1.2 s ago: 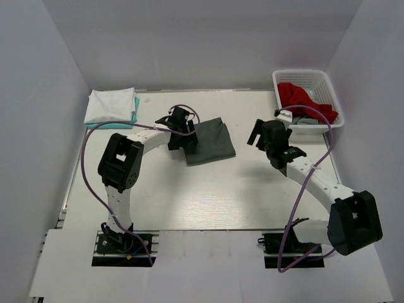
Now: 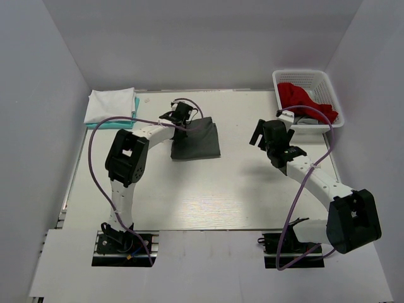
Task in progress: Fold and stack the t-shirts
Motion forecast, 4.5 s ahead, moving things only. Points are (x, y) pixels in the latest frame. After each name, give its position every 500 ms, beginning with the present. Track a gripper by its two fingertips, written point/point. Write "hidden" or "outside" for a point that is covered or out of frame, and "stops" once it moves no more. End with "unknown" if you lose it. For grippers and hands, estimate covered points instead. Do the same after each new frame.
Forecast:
dark gray folded t-shirt: (196, 140) (170, 126) (148, 109) (138, 99) (129, 96) (123, 92) (117, 94) (115, 102) (113, 107) (109, 108)
robot's left gripper: (176, 136)/(177, 136) (152, 113)/(153, 113) (133, 87)/(134, 87) (128, 81)/(128, 81) (117, 83)/(118, 83) (115, 78)/(116, 79) (101, 80)/(102, 80) (87, 96)/(103, 96) (79, 92)/(100, 90) (135, 108)/(156, 104)
robot's right gripper: (256, 136)/(275, 142) (257, 141)/(276, 147) (256, 143)/(275, 148) (255, 145)/(273, 149) (252, 146)/(270, 150) (251, 145)/(269, 150) (249, 146)/(268, 150) (247, 143)/(265, 146) (244, 142)/(263, 146) (244, 150)/(263, 154)

